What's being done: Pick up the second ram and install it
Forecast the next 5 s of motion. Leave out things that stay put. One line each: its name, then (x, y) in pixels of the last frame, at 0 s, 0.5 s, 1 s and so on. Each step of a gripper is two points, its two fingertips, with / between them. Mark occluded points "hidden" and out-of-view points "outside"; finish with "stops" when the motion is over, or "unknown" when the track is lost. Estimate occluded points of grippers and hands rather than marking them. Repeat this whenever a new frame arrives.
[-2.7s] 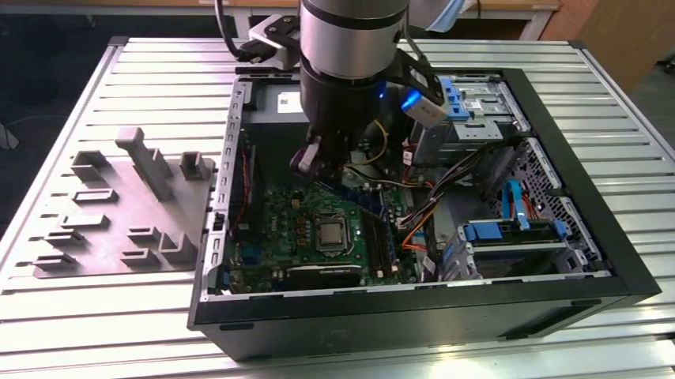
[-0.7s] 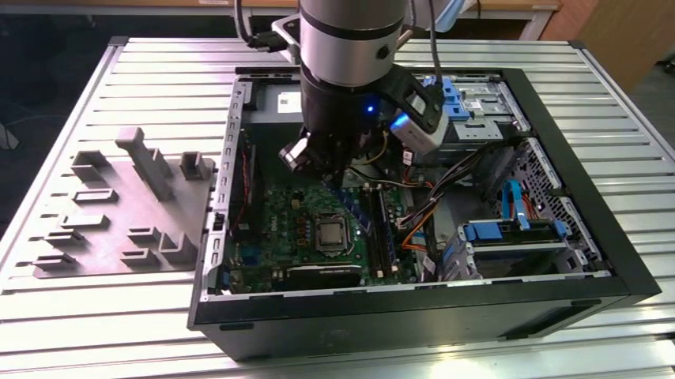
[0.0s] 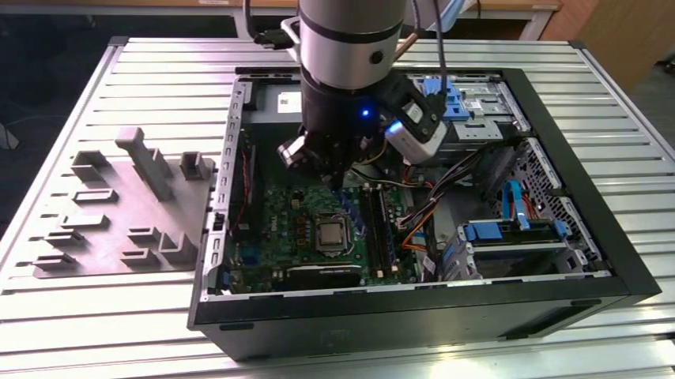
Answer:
blue RAM stick: (336, 188) (337, 189) (337, 189) (338, 190) (339, 191) (339, 191) (342, 191) (350, 191) (359, 192) (367, 192) (376, 193)
gripper: (330, 186)/(329, 187) (331, 187)/(329, 187) (331, 187)/(330, 188) (332, 188)/(331, 188) (333, 189)/(331, 189) (333, 189)/(331, 189) (336, 189)/(335, 189) (347, 189)/(345, 189) (359, 188)/(357, 189) (366, 188)/(364, 188) (370, 188)/(369, 189)

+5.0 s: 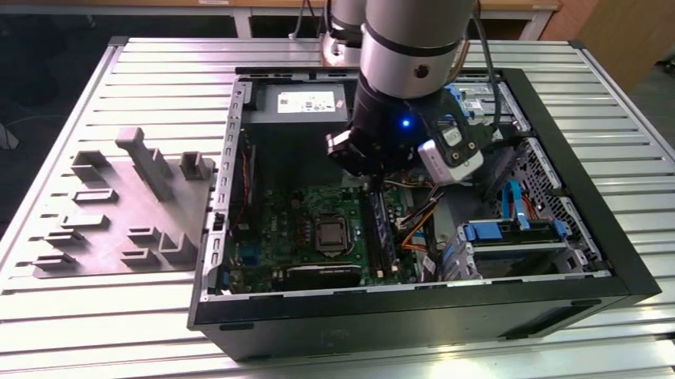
blue RAM stick: (376, 193) (379, 196) (381, 202) (381, 204) (380, 206) (379, 209) (379, 211) (379, 213) (378, 215) stops
gripper: (370, 188)/(369, 189) (374, 190)/(373, 190) (375, 193)/(374, 193) (375, 194)/(374, 194) (374, 197)/(373, 197) (374, 200)/(373, 200) (373, 201)/(372, 202) (373, 203)/(372, 203) (373, 205)/(372, 205) stops

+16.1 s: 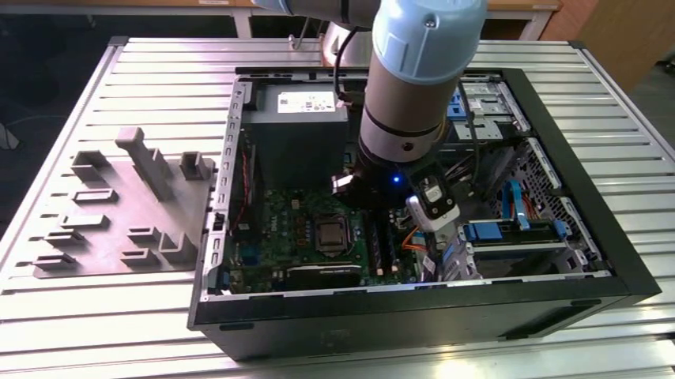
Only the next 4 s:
gripper: (372, 219)/(366, 219) (373, 216)/(366, 216) (374, 209)/(368, 209) stops

